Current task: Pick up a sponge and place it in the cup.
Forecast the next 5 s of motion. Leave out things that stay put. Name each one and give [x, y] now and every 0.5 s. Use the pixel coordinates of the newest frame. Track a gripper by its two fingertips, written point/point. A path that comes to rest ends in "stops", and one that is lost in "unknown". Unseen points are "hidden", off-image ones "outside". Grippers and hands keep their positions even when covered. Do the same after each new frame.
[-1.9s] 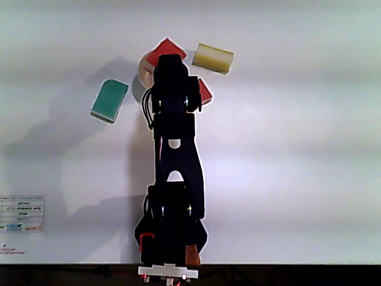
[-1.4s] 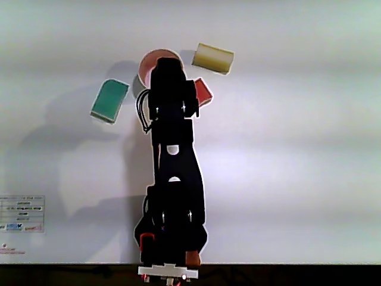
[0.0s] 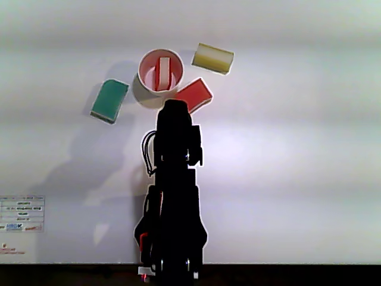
black robot gripper: [176, 104]/[175, 112] [177, 118]/[176, 126] [178, 133]/[178, 140] stops

